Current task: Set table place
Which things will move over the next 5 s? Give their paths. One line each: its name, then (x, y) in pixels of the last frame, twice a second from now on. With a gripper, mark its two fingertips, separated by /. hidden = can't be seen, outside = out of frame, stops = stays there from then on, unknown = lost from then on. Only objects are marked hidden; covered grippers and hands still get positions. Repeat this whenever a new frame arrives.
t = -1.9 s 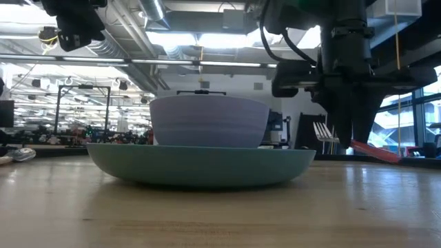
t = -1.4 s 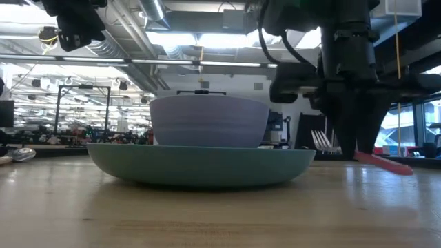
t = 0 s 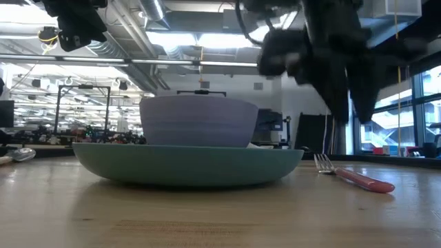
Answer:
spoon with orange handle: (8, 158) (8, 158) (8, 158) (8, 158) (8, 158) (8, 158) (8, 158) (20, 136) (38, 100) (77, 55) (135, 32)
robot's left gripper: (105, 40)/(105, 32) (54, 67)/(60, 61) (32, 77)/(42, 74) (19, 99)/(33, 99) (1, 115)/(18, 117) (1, 134)/(18, 136) outside/(9, 161) outside/(10, 169) (31, 144)/(38, 144) (87, 46)/(92, 44) (120, 29)/(125, 25)
robot's right gripper: (343, 126)/(362, 126) (235, 35)/(247, 42) outside/(222, 6) (223, 23)/(228, 26) (234, 42)/(237, 44) (243, 51)/(245, 53) (242, 52)/(244, 54) (240, 51)/(242, 53) (238, 50)/(240, 51) (245, 56)/(246, 57) (266, 69)/(268, 70)

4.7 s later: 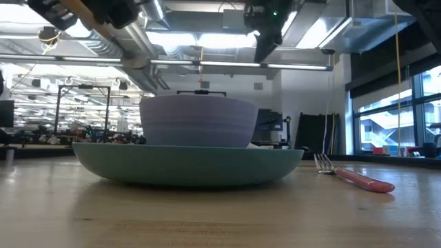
spoon with orange handle: (105, 32) (156, 33) (161, 41) (155, 53) (155, 60) (157, 63) (156, 71) (155, 79) (158, 86) (163, 94) (165, 93)
robot's left gripper: (92, 26)/(97, 24) (158, 31)/(162, 27) (142, 27)/(147, 21) (138, 44)/(144, 40) (144, 53)/(150, 49) (157, 66)/(163, 63) (153, 68)/(159, 65) (153, 83)/(159, 79) (163, 96)/(170, 92) (166, 105)/(180, 99) (187, 116)/(200, 111)
robot's right gripper: (254, 63)/(256, 63) (271, 72)/(274, 72) (282, 76)/(285, 76) (273, 72)/(275, 73) (276, 51)/(275, 57) (272, 33)/(268, 39) (269, 18)/(265, 25) stops

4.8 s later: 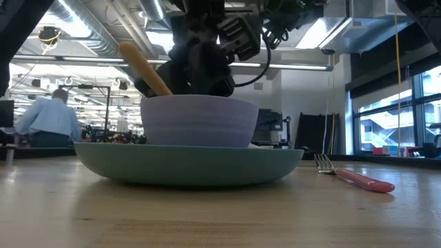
robot's left gripper: (183, 110)/(196, 104) (216, 121)/(227, 114) (256, 80)/(265, 71) (227, 45)/(233, 41) (206, 0)/outside outside outside outside outside outside outside
robot's right gripper: (268, 19)/(263, 26) (268, 19)/(263, 26) (268, 19)/(263, 26) (268, 16)/(264, 24) outside outside outside outside outside outside outside

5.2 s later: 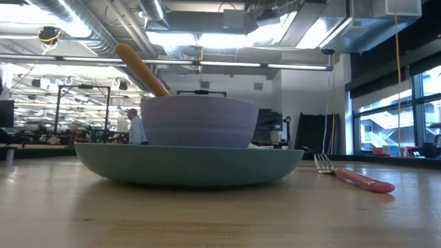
robot's left gripper: outside outside outside outside outside outside outside outside outside (100, 6)/outside (103, 7)/outside
robot's right gripper: outside outside outside outside outside outside outside (349, 14)/(346, 23) (346, 20)/(344, 29) (343, 29)/(340, 37) (349, 38)/(345, 46)

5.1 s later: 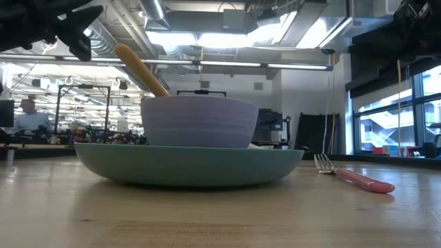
robot's left gripper: (102, 7)/outside (106, 27)/(98, 17) (107, 37)/(100, 27) (107, 37)/(100, 27) (107, 48)/(100, 38) stops
robot's right gripper: (351, 40)/(347, 47) (354, 53)/(350, 60) (356, 55)/(350, 62) (367, 16)/(358, 25) (358, 49)/(351, 56) stops

